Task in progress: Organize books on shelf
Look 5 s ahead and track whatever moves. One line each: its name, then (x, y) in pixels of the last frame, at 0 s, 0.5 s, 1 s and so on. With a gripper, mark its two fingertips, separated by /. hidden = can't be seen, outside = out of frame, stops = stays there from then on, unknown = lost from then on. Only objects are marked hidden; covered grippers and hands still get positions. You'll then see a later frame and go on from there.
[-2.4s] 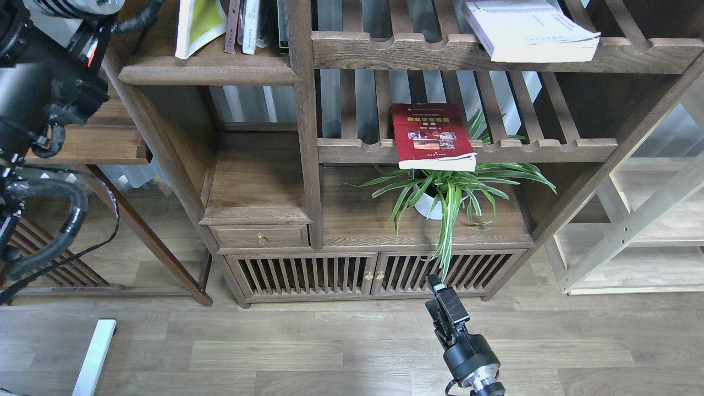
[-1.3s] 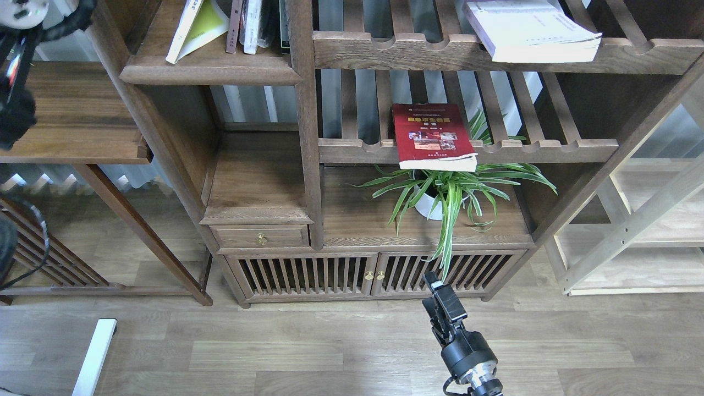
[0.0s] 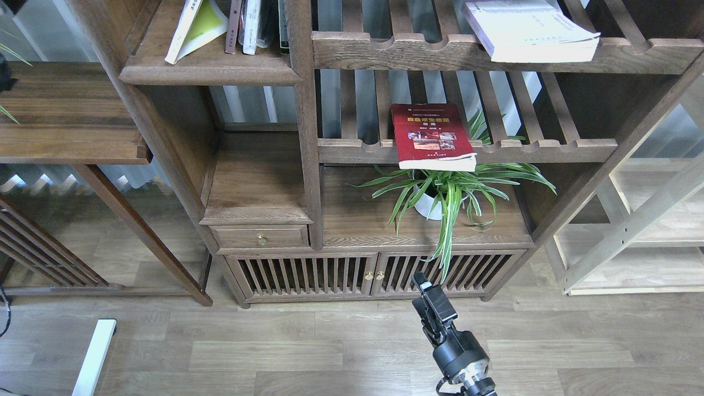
robot's left gripper: outside outside outside/(126, 7) (112, 50)/(182, 92) (145, 86)/(206, 124) (132, 115)/(190, 147) (137, 161)/(190, 191) (132, 165)/(184, 194) (131, 165)/(184, 194) (132, 168)/(184, 197) (120, 180)/(173, 207)
robot's right gripper: (436, 280)/(397, 298) (439, 273)/(399, 291) (445, 265)/(405, 281) (451, 236)/(410, 255) (454, 204)/(411, 220) (470, 202)/(426, 215) (468, 180)/(424, 194) (460, 172)/(417, 183) (459, 162)/(417, 173) (450, 161)/(408, 174) (455, 158)/(414, 170)

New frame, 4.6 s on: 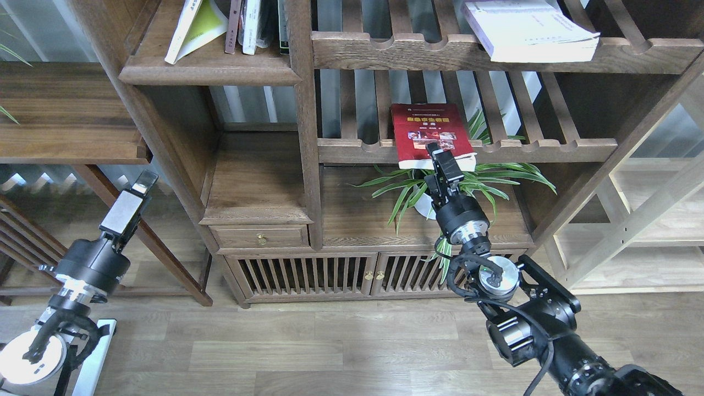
red book: (432, 135) (432, 135) (432, 135) (432, 135) (432, 135) (429, 134) (423, 136) (410, 152) (393, 168) (358, 186) (320, 215)
robot's left gripper: (130, 170)/(183, 199) (120, 180)/(173, 207) (121, 179)/(174, 207) (121, 179)/(174, 207) (121, 179)/(174, 207) (121, 179)/(174, 207) (123, 180)/(176, 207) (135, 184)/(187, 211) (184, 194)/(228, 227) (191, 203)/(231, 240) (201, 216)/(239, 252)
robot's right gripper: (452, 160)/(410, 173) (454, 157)/(414, 170) (453, 152)/(418, 162) (442, 156)/(422, 161) (442, 152)/(428, 156) (434, 156)/(431, 157) (426, 156)/(425, 156) (414, 174)/(412, 175) (401, 191)/(399, 191) (363, 210)/(362, 211) (326, 241)/(324, 243)

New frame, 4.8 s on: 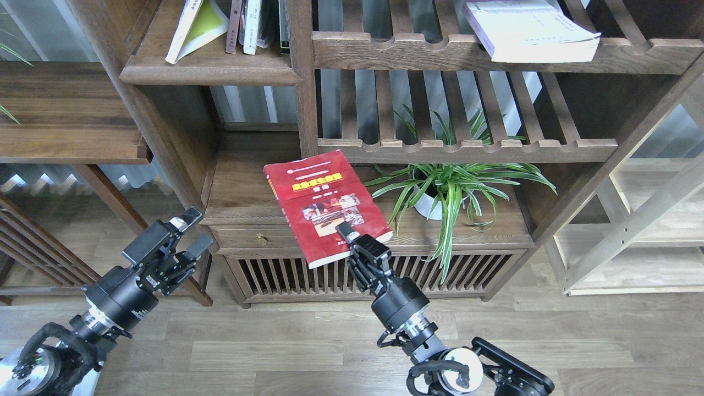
red book: (327, 208) (305, 230) (294, 238) (293, 238) (293, 237) (292, 234) (291, 233) (290, 231) (286, 228) (275, 226) (255, 228)
robot's left gripper: (196, 210)/(235, 246) (218, 227)/(251, 265) (226, 236)/(259, 273) (234, 217)/(267, 254) (257, 214)/(282, 243) (265, 223)/(278, 238) (276, 230)/(286, 243) (279, 233)/(281, 235) (276, 234)/(278, 235) (261, 229)/(262, 230) (247, 235)/(249, 237)
robot's right gripper: (337, 231)/(335, 232) (317, 251)/(315, 252) (310, 259)/(309, 261) (310, 258)/(308, 259) (310, 258)/(308, 259) (310, 257)/(308, 259) (309, 259)/(307, 261) (309, 259)/(306, 261) (317, 253)/(299, 268) (331, 246)/(294, 281) (358, 240)/(320, 270)

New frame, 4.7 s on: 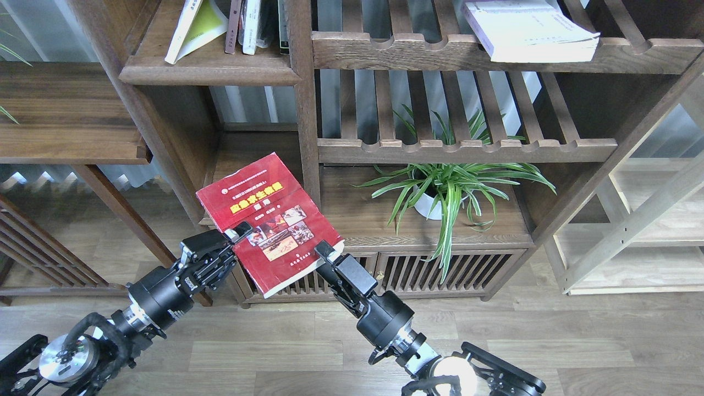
red book: (268, 224) (245, 231) (222, 237) (174, 216) (105, 182) (75, 143) (48, 99) (42, 60) (70, 18) (102, 16) (119, 6)
robot's left gripper: (258, 231)/(260, 232) (240, 236)/(241, 237) (217, 250)/(218, 250) (178, 246)/(179, 247) (104, 199)/(105, 200) (26, 180)/(28, 181) (11, 128)/(14, 130) (10, 61)/(14, 64) outside outside outside
robot's right gripper: (338, 239)/(300, 273) (384, 230)/(346, 256) (451, 195)/(409, 212) (450, 212)/(409, 230) (435, 222)/(395, 242) (431, 224)/(391, 245) (425, 229)/(385, 250) stops

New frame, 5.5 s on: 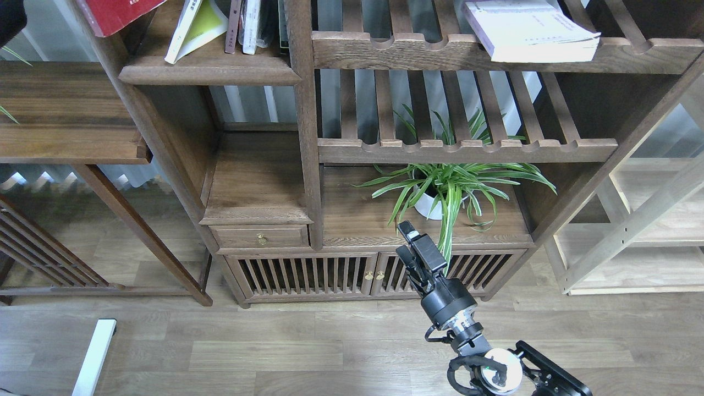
red book: (117, 2) (122, 0) (145, 0) (165, 2) (166, 10) (161, 20) (162, 24) (163, 27) stops
robot's left gripper: outside outside outside outside outside outside outside outside outside outside/(144, 57) (157, 86)/(196, 136)
robot's right gripper: (420, 228)/(381, 248) (416, 235)/(376, 255) (417, 233)/(377, 252) (418, 232)/(378, 251) (418, 234)/(378, 253) (418, 235)/(378, 254) (419, 242)/(379, 261) (418, 244)/(377, 263) (420, 245)/(380, 263) (440, 238)/(400, 257) (450, 215)/(408, 232)

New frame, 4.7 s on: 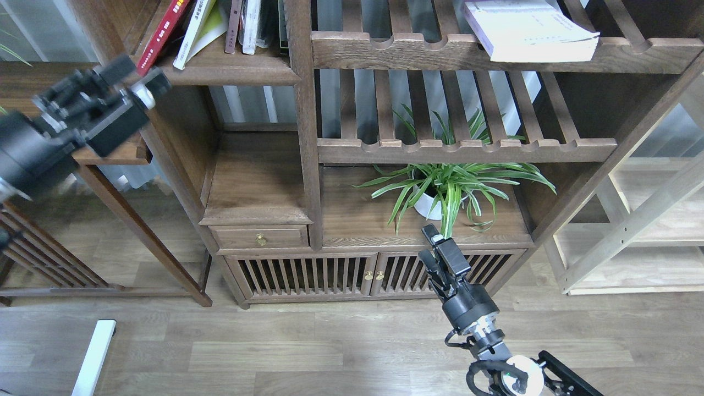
robot's left gripper: (139, 42)/(172, 96) (149, 87)/(200, 143) (191, 135)/(242, 174) (220, 168)/(265, 201) (218, 184)/(260, 214) (220, 178)/(260, 208) (226, 175)/(265, 207) (221, 180)/(259, 212) stops
robot's right gripper: (444, 233)/(404, 251) (453, 212)/(411, 228) (472, 192)/(428, 207) (505, 168)/(459, 180) (523, 135)/(476, 143) (542, 93)/(490, 108) (546, 85)/(493, 101) (546, 54)/(490, 71) (549, 41)/(495, 57) (554, 42)/(511, 51) (544, 47)/(504, 56)

